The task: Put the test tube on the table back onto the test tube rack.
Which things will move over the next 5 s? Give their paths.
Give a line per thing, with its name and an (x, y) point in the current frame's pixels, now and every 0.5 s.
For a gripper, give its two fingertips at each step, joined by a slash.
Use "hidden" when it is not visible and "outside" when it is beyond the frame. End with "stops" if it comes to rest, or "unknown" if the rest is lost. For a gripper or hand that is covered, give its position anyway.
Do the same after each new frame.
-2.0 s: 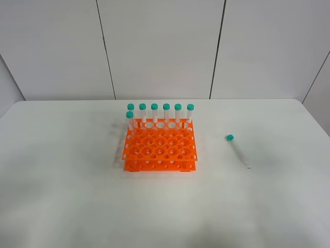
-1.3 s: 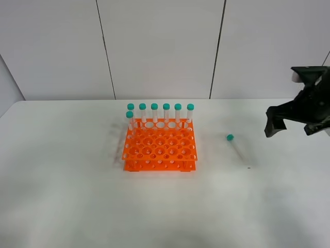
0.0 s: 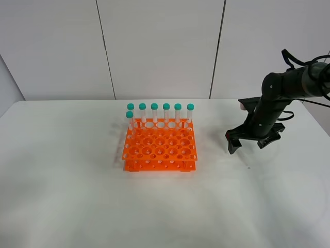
clear test tube with teal cap: (238, 150) (238, 150) (239, 151) (241, 147) (248, 127) (244, 116) (204, 124) (172, 130) (171, 128) stops
left gripper: outside outside outside outside outside outside outside outside outside (109, 91)/(86, 103) (152, 92)/(132, 107)
right gripper: (231, 153)/(260, 148) (232, 153)/(257, 148) (237, 156)/(252, 153) (242, 154)/(249, 152) (247, 135)/(254, 136) (238, 122)/(247, 130) (203, 133)/(216, 143) (174, 142)/(191, 152) (173, 139)/(190, 150) stops

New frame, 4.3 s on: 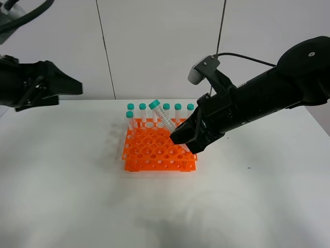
left gripper: (81, 89)/(58, 100) (143, 93)/(122, 106) (162, 90)/(143, 107) (168, 90)/(151, 107) (169, 91)/(152, 107) (170, 92)/(154, 107) (164, 98)/(157, 105) stops
right gripper: (172, 138)/(189, 148) (172, 138)/(189, 148) (172, 138)/(189, 148) (172, 138)/(189, 149) (171, 138)/(188, 148) (170, 137)/(187, 146) (169, 137)/(187, 146) (169, 138)/(187, 146) (167, 132)/(192, 139) (167, 126)/(199, 131) (212, 119)/(248, 114)

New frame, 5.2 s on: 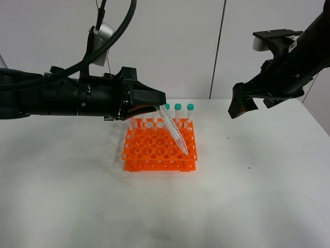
clear test tube with teal cap: (171, 128) (171, 128) (170, 128) (170, 128) (170, 125) (169, 122) (147, 116) (106, 111) (109, 114) (147, 126) (145, 120)
left gripper: (165, 99)/(158, 106) (164, 99)/(157, 106) (164, 99)/(157, 106) (164, 99)/(157, 106) (163, 96)/(156, 104) (162, 92)/(155, 100) (144, 89)/(137, 94) (107, 89)/(102, 86) (111, 98)/(110, 85) (160, 111)/(154, 96) (158, 105)/(151, 96)
right gripper: (232, 117)/(268, 107) (274, 129)/(317, 126) (295, 182)/(327, 181) outside outside outside outside outside outside outside outside

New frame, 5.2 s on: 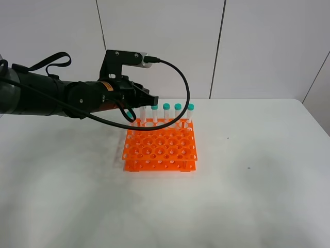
clear test tube with teal cap: (143, 117) (144, 121) (144, 124) (143, 125) (143, 126) (143, 128) stops
left gripper: (156, 101)/(148, 95) (158, 105)/(150, 99) (158, 108)/(149, 102) (158, 110)/(149, 103) (158, 112)/(149, 105) (158, 113)/(150, 106) (158, 115)/(149, 108) (157, 119)/(149, 111) stops

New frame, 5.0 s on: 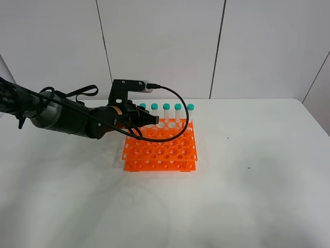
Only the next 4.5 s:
left gripper: (157, 120)/(148, 113) (151, 119)/(144, 109) (144, 118)/(140, 105) (128, 119)/(121, 106) (70, 131)/(47, 127) (22, 151)/(5, 152) outside outside outside outside

